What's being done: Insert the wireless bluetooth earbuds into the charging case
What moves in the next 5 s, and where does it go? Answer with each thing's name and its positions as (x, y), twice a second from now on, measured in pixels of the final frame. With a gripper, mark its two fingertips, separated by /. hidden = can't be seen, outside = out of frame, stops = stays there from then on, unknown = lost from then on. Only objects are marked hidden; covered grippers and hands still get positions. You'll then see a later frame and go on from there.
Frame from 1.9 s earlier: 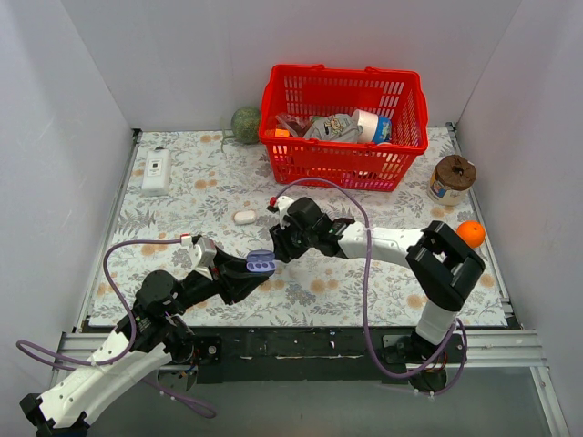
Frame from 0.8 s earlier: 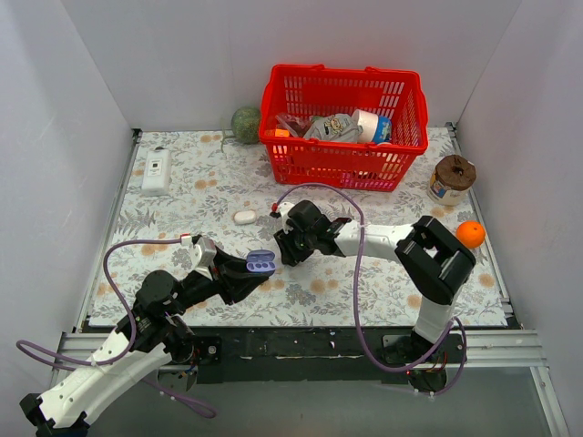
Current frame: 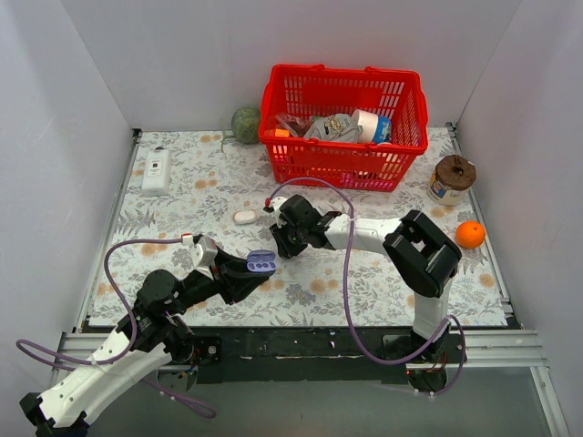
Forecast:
robot's right gripper: (280, 253)/(285, 250) (278, 254)/(288, 247) (285, 243)/(288, 241) (283, 244)/(283, 244) (290, 256)/(290, 256) (280, 261)/(280, 261) (266, 248)/(270, 245) (266, 268)/(266, 268) (269, 281)/(269, 281) (267, 273)/(267, 273) (266, 261)/(268, 259)

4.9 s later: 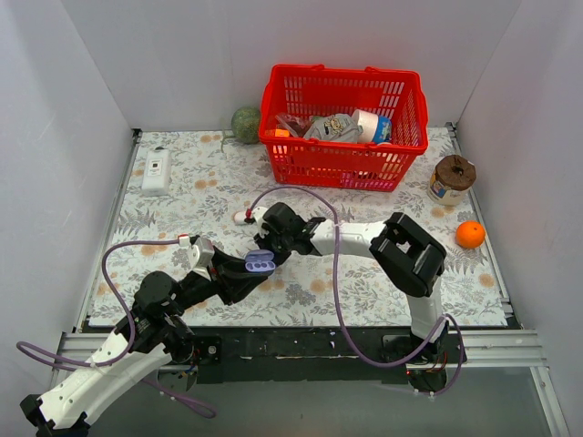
robot's right gripper: (265, 262)/(266, 261) (257, 268)/(264, 260) (254, 284)/(264, 271) (255, 276)/(264, 265) (262, 279)/(262, 279) (248, 266)/(257, 262) (258, 271)/(267, 268) (260, 272)/(266, 270) (261, 272)/(267, 270) (262, 270)/(267, 268) (268, 267)/(268, 267)

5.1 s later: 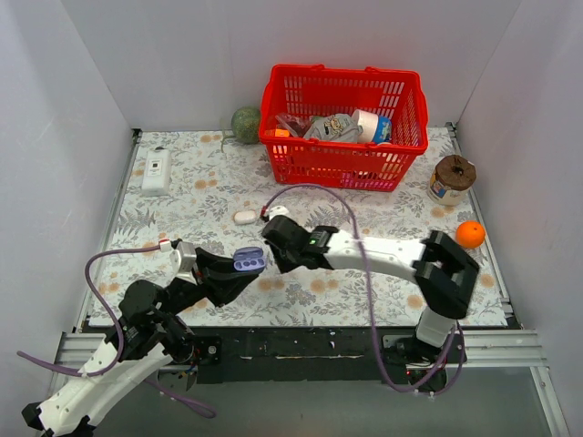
purple charging case: (250, 259) (271, 255) (307, 262) (308, 268) (306, 271) (306, 270) (305, 268) (304, 266) (302, 264) (292, 262) (279, 260)
purple earbud: hidden (314, 232) (330, 266) (316, 271) (302, 270) (300, 269) (299, 266) (298, 264) (297, 263) (286, 262) (272, 263)
robot's left gripper: (253, 262)/(257, 271) (276, 259)/(280, 268) (306, 267)/(305, 277) (306, 276)/(304, 286) (306, 275)/(304, 286) (305, 275)/(304, 285) (304, 272)/(303, 282) (304, 271)/(303, 281) (303, 269)/(302, 280) (302, 264)/(302, 275) (296, 262)/(297, 273)
robot's right gripper: (281, 262)/(281, 262) (322, 232)/(322, 232) (334, 265)/(334, 265) (318, 269)/(318, 269) (304, 269)/(304, 269) (302, 269)/(302, 269) (301, 264)/(301, 264) (300, 263)/(300, 263) (296, 262)/(296, 262) (293, 265)/(295, 255) (313, 239)/(321, 225)

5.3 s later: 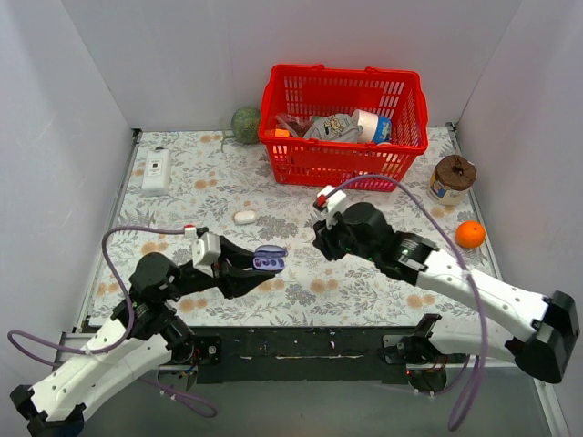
purple charging case: (270, 259) (264, 260) (258, 261) (256, 262) stops
purple earbud: (262, 263) (257, 264) (252, 265) (249, 266) (249, 267) stops
robot's left gripper: (272, 261)/(275, 272) (262, 261)/(266, 272) (259, 263)/(263, 274) (258, 264)/(262, 274) (258, 265)/(262, 275) stops
robot's right gripper: (313, 242)/(321, 234) (295, 252)/(300, 248) (283, 250)/(287, 247) (291, 241)/(292, 240) (288, 248)/(288, 248) (283, 255)/(284, 254) (274, 255)/(281, 248) (274, 261)/(280, 254) (274, 256)/(277, 252) (276, 252)/(276, 252) (299, 245)/(299, 245)

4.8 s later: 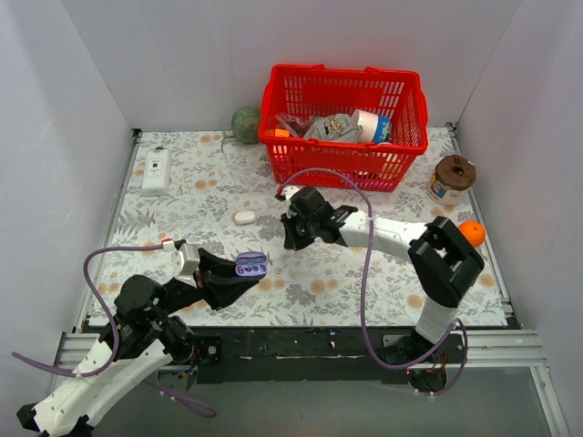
robot's right gripper: (287, 245)/(287, 245) (314, 256)/(314, 256) (313, 259)/(314, 259) (307, 254)/(321, 250) (328, 259)/(331, 257) (330, 258)/(331, 257) (324, 258)/(331, 256) (322, 255)/(325, 254) (330, 251)/(331, 250) (323, 249)/(323, 249) (312, 250)/(312, 250)

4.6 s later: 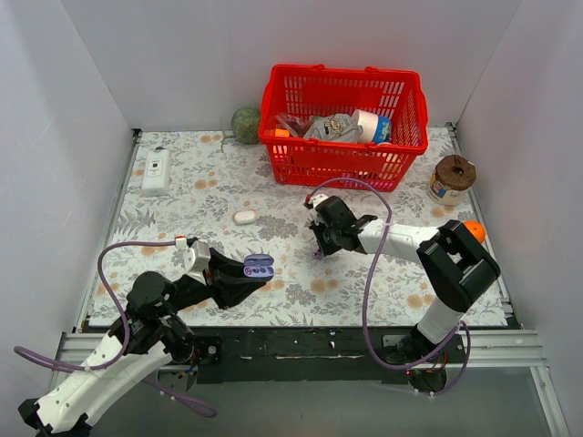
purple earbud: (317, 255) (312, 258) (310, 259) (310, 261) (312, 263) (312, 267) (312, 271) stops
robot's right gripper: (321, 248)/(321, 248) (308, 252)/(308, 252) (304, 241)/(312, 235) (309, 251)/(316, 246) (310, 257)/(317, 252) (311, 261)/(318, 255) (311, 267)/(319, 262) (310, 268)/(317, 263) (311, 271)/(317, 268) (309, 274)/(317, 271) (308, 267)/(317, 264)

